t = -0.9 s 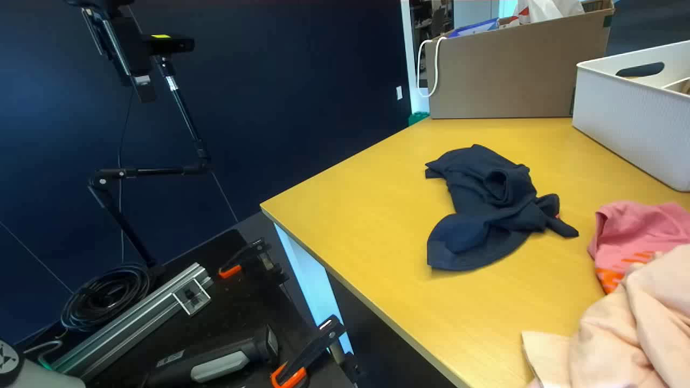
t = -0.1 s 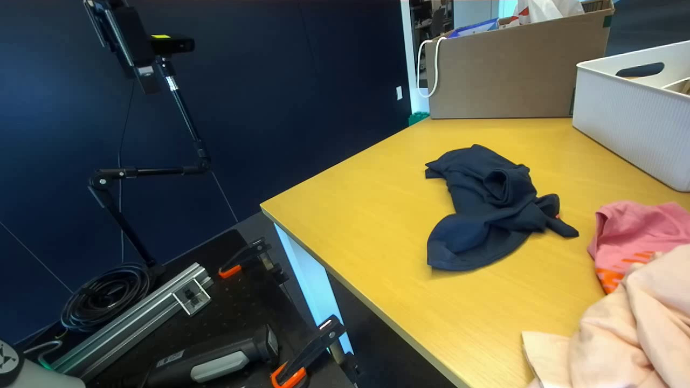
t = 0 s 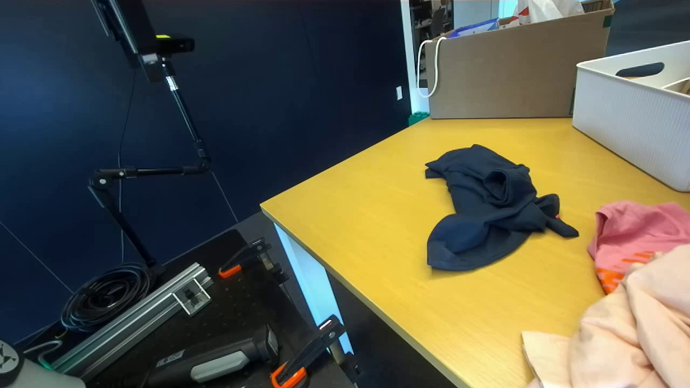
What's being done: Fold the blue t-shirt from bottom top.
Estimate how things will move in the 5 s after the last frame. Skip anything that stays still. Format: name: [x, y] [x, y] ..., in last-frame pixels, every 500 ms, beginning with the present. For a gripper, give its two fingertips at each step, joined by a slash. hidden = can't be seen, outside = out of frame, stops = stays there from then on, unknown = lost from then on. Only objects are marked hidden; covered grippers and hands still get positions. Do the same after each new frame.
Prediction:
gripper: [156, 77]/[138, 65] [244, 15]/[223, 10] [369, 72]/[336, 65] [463, 108]/[412, 103] [512, 168]/[450, 160] [518, 172]/[456, 164] [485, 233]/[431, 218] [496, 252]/[438, 236] [499, 253]/[444, 240] [494, 255]/[457, 247] [466, 261]/[459, 260]

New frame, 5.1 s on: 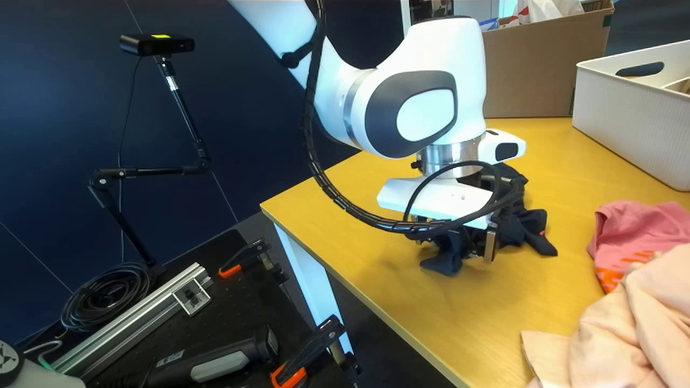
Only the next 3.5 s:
dark blue t-shirt: [485, 213] [494, 196] [503, 178] [512, 163] [518, 180] [510, 198] [503, 208] [497, 212]
gripper: [457, 265]/[452, 263] [439, 229]/[439, 229] [465, 117]/[465, 117] [516, 85]/[516, 85] [539, 122]/[539, 122] [503, 156]/[503, 156] [477, 195]/[477, 195] [470, 203]/[455, 201]

